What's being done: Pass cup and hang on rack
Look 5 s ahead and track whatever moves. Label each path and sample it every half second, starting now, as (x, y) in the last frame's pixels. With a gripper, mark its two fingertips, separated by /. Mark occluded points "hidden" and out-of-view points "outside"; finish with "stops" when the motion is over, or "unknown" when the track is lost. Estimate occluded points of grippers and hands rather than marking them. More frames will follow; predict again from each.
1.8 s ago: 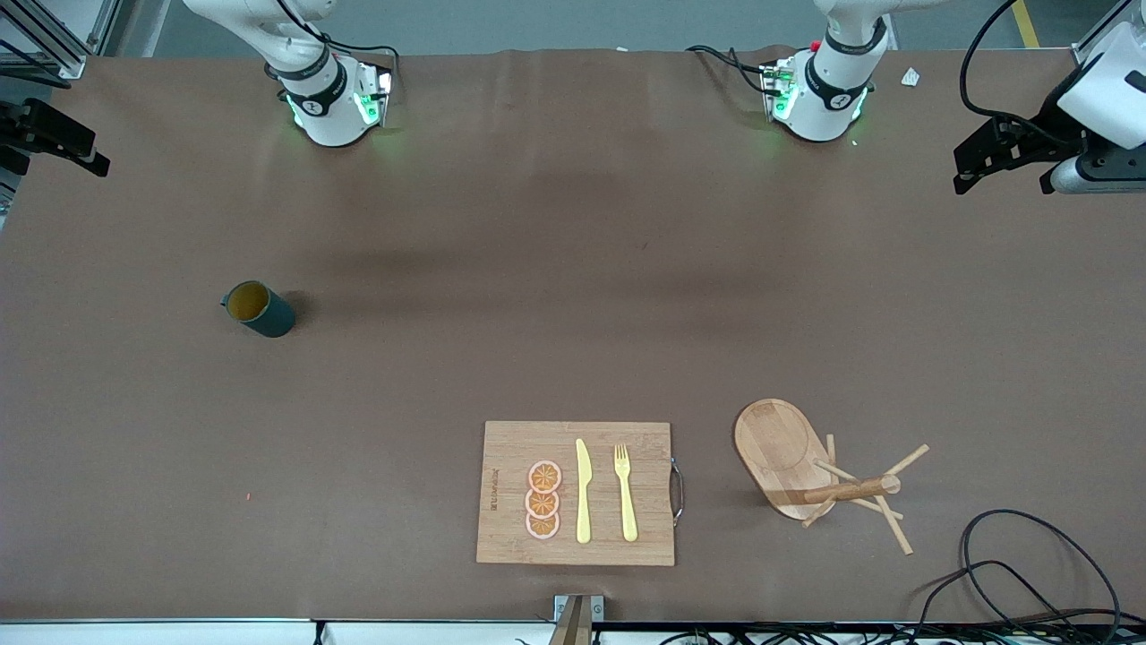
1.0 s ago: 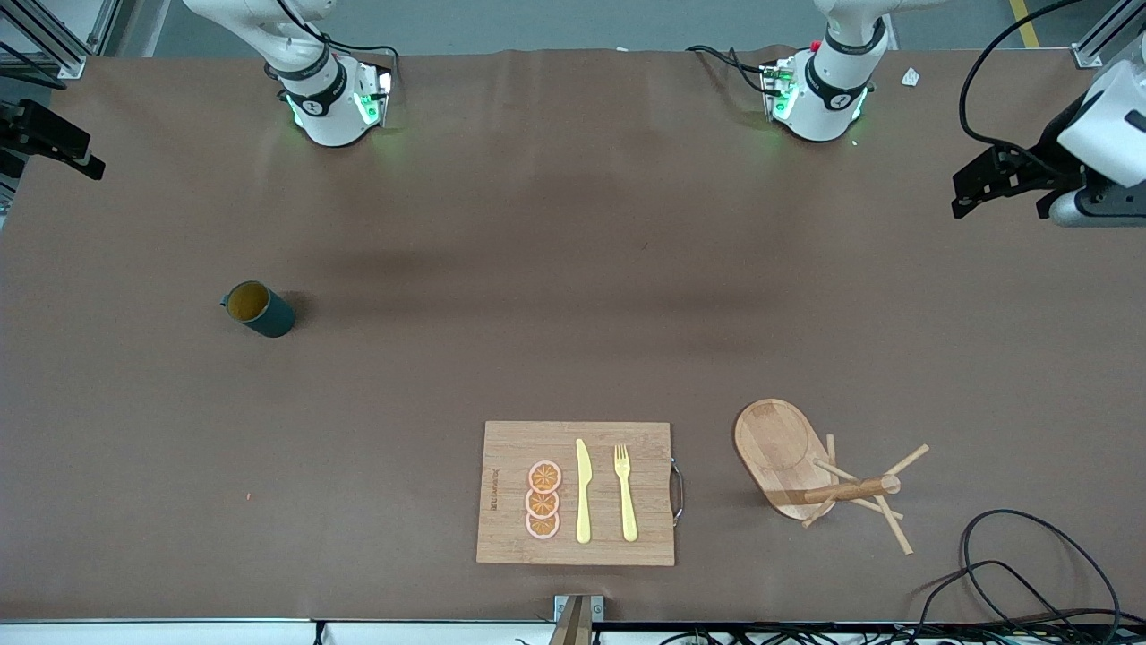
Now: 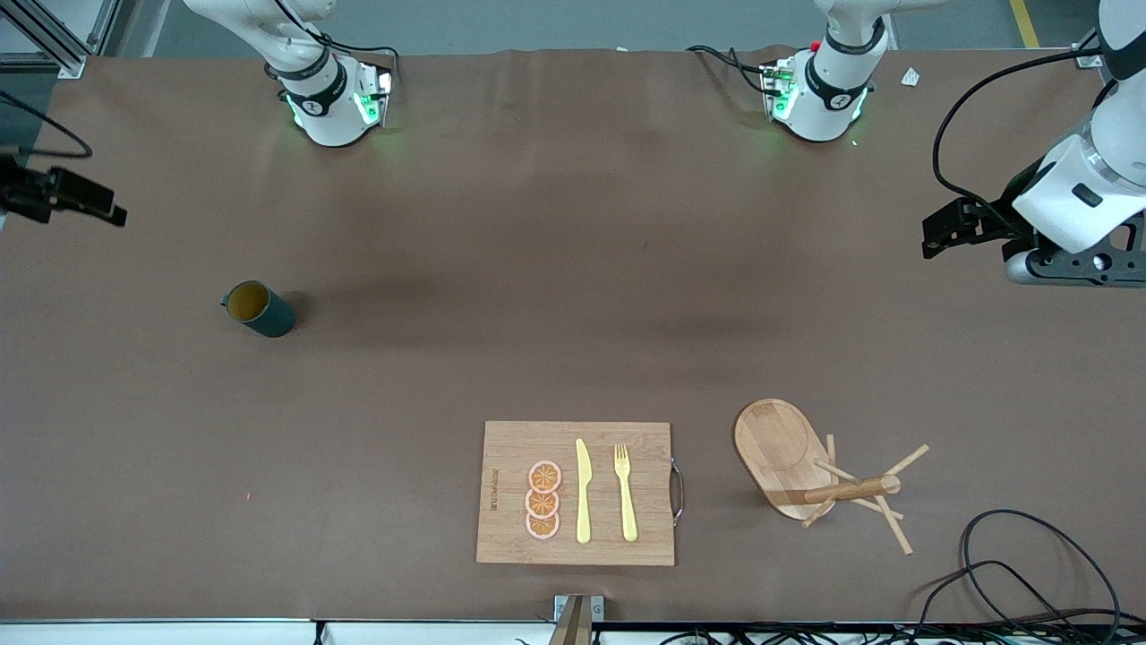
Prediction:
dark teal cup with yellow interior: (261, 308) (261, 308) (261, 308) (261, 308) (261, 308) (270, 308) (331, 304) (391, 301) (484, 297) (561, 293) (585, 290)
robot's right gripper: (49, 216)/(120, 219) (91, 304)/(152, 310) (147, 340)/(200, 325) (178, 334)/(224, 314) (205, 324)/(246, 305) (230, 320)/(243, 313) (260, 316)/(262, 315) (360, 305)/(362, 305) (477, 286)/(479, 286) (540, 286)/(541, 287) (564, 281)/(566, 282)

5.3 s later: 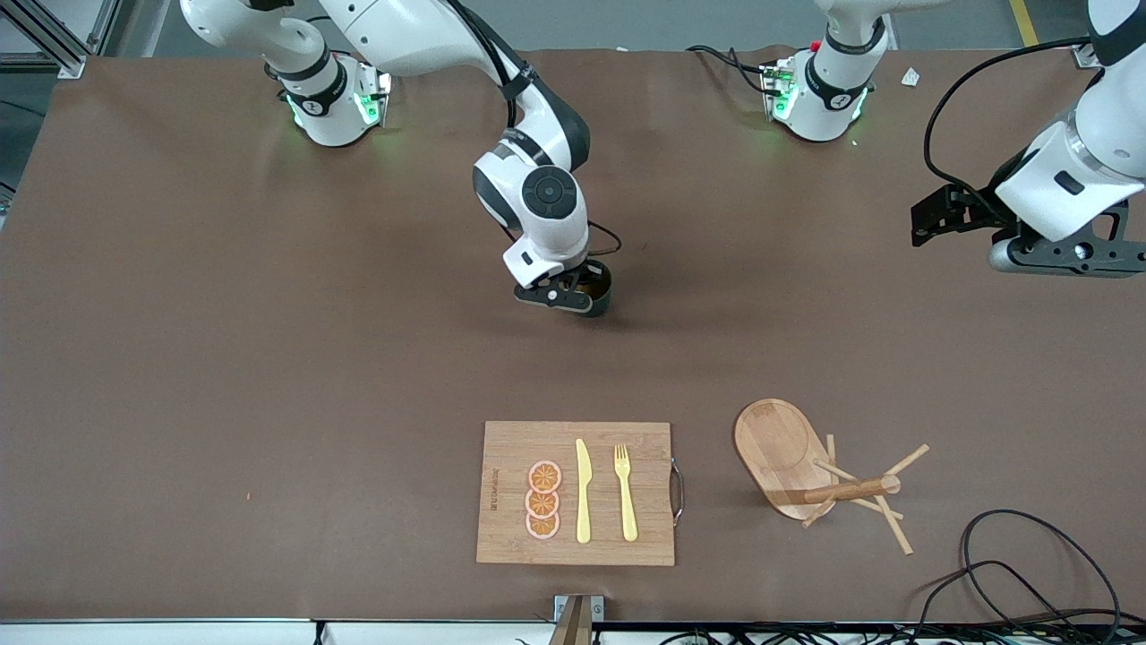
robot's left gripper: (916, 240)/(990, 245) (915, 240)/(990, 245) (914, 240)/(988, 245) (912, 240)/(987, 245) (882, 236)/(955, 239) (795, 252)/(865, 251) (634, 250)/(690, 234) (568, 248)/(612, 221) (557, 252)/(594, 223) (542, 243)/(579, 217) (547, 247)/(584, 223)
robot's right gripper: (568, 283)/(570, 284) (558, 285)/(576, 288) (540, 270)/(589, 277) (381, 298)/(438, 300) (151, 306)/(215, 305) (61, 289)/(131, 288) (84, 296)/(151, 293) (71, 270)/(140, 267) (80, 232)/(149, 228) (70, 196)/(140, 191) (31, 166)/(105, 162)

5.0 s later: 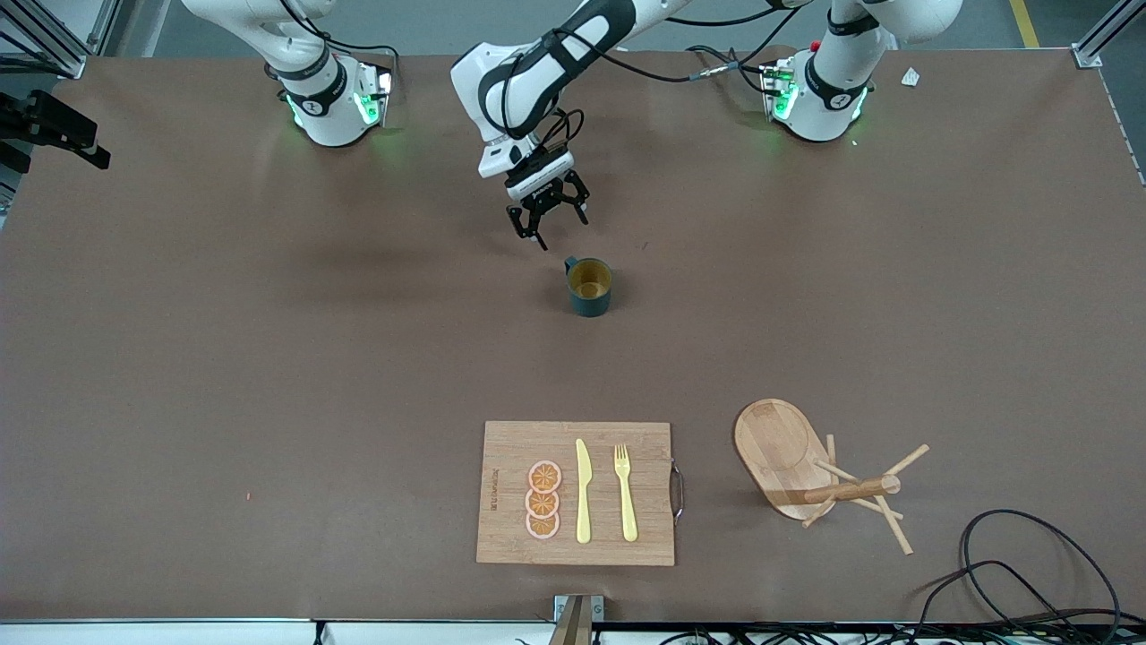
dark teal cup with yellow interior: (589, 287) (589, 287) (589, 287) (591, 290) (595, 292) (599, 291) (617, 288) (655, 282) (727, 319) (744, 395) (762, 436)
robot's left gripper: (547, 247)/(584, 223) (556, 261)/(591, 237) (562, 282)/(593, 259) (569, 282)/(589, 267) (571, 273)/(579, 267) (567, 274)/(575, 267) (590, 270)/(599, 261) (630, 259)/(639, 250) (720, 299)/(726, 287) (754, 384)/(756, 370) (768, 424)/(766, 409)
robot's right gripper: (31, 166)/(105, 162) (30, 178)/(108, 173) (28, 182)/(106, 177) (27, 186)/(106, 181) (30, 190)/(109, 184) (34, 186)/(112, 180) (44, 181)/(119, 176) stops

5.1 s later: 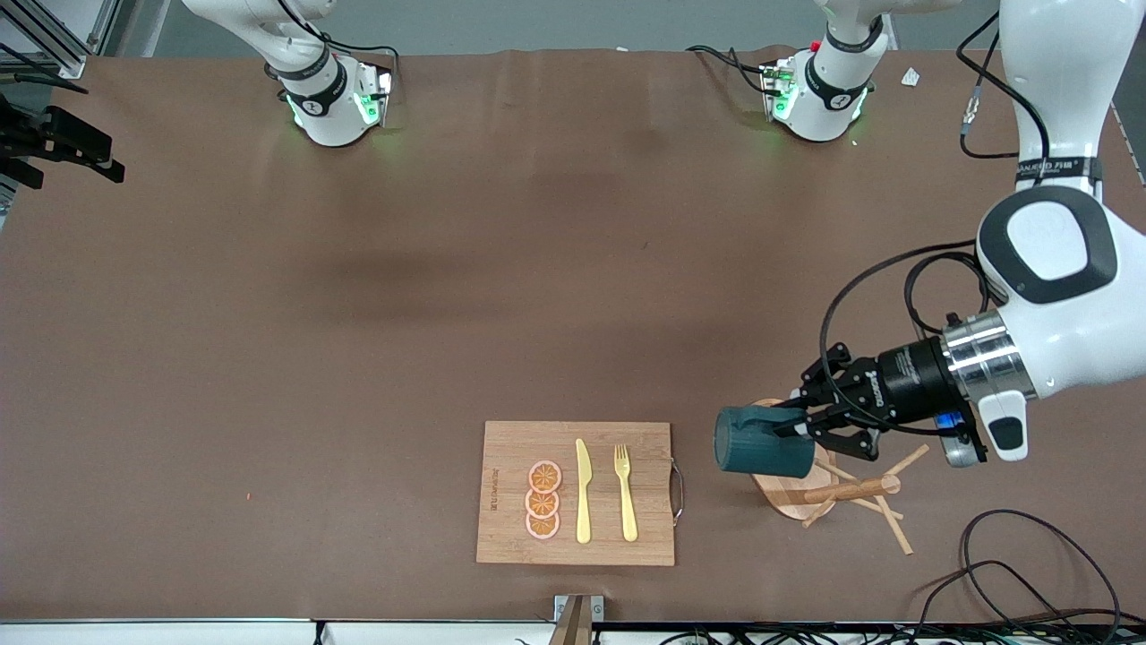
dark teal cup with yellow interior: (765, 441) (762, 454) (770, 463) (782, 466) (788, 462) (793, 462) (801, 463) (810, 465) (819, 468) stops
robot's left gripper: (774, 430)/(772, 415) (768, 444)/(766, 429) (784, 457)/(782, 443) (800, 464)/(796, 449) (805, 456)/(802, 442) (807, 455)/(804, 441) (821, 456)/(818, 442) (827, 458)/(824, 443) (840, 461)/(837, 447) stops

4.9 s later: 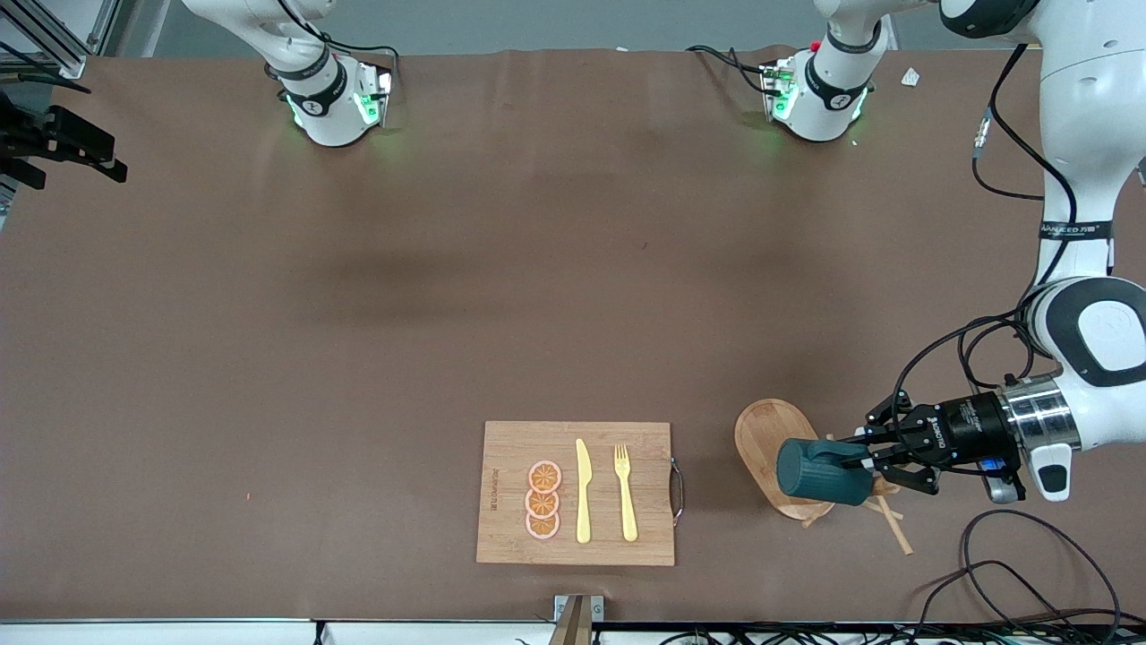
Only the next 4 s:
robot's left gripper: (842, 463)/(839, 449) (843, 464)/(840, 450) (844, 464)/(841, 451) (849, 474)/(841, 442) (885, 487)/(865, 425) (902, 416)/(902, 363) (924, 334)/(975, 308) (982, 279)/(1057, 264) (952, 191)/(1027, 179)

